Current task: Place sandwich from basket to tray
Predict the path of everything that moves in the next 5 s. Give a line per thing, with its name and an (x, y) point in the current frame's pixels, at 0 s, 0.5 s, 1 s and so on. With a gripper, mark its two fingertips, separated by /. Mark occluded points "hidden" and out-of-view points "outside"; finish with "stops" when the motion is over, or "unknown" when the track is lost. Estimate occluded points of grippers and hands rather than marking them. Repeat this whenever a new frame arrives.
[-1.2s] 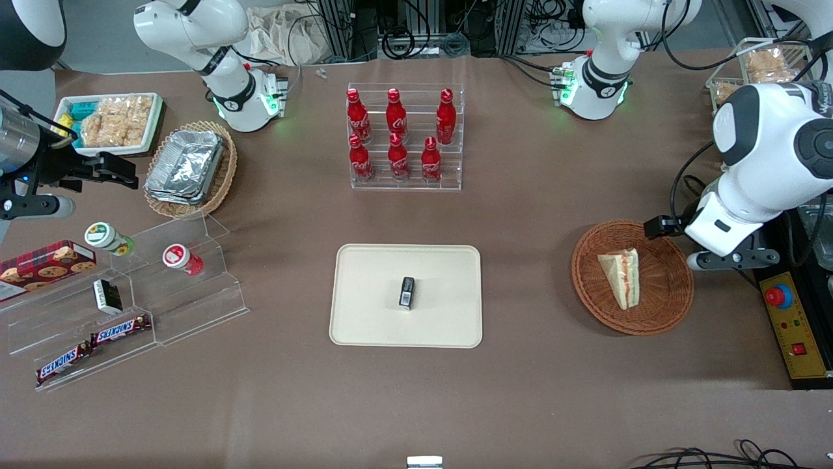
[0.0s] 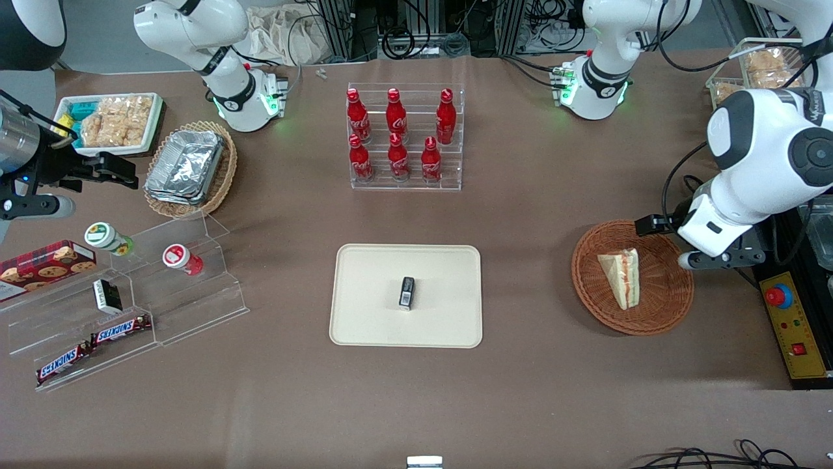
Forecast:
wrapped triangular sandwich: (621, 278) (621, 278) (621, 278) (621, 278) (621, 277) (623, 265) (590, 261) (558, 256) (526, 256) (496, 266) (467, 276)
gripper: (641, 240)/(683, 237) (629, 250)/(667, 246) (619, 261)/(656, 258) (612, 267)/(648, 264) (617, 272)/(638, 270) (630, 256)/(637, 255) (646, 212)/(653, 211) (586, 215)/(593, 216) (515, 241)/(521, 242) (472, 267)/(478, 267) (463, 275)/(469, 275)

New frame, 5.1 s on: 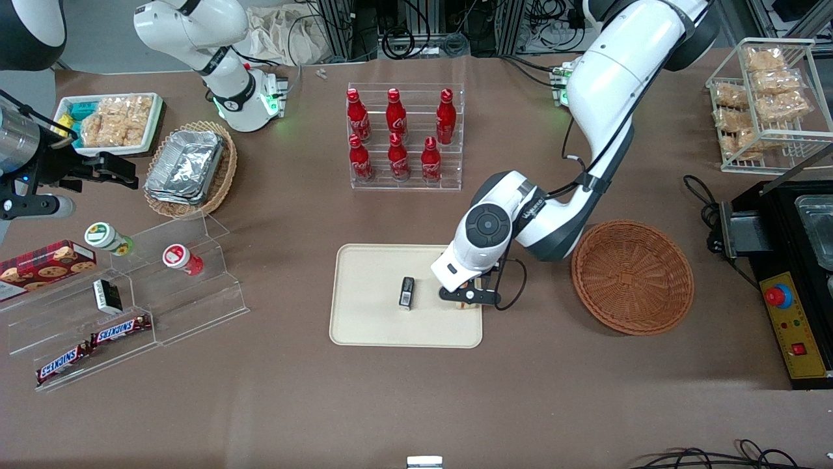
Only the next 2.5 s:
gripper: (462, 275)/(468, 275) (460, 273)/(467, 273) (458, 271)/(490, 273) (501, 238)/(545, 241) (575, 220)/(626, 221) (651, 210)/(706, 203)

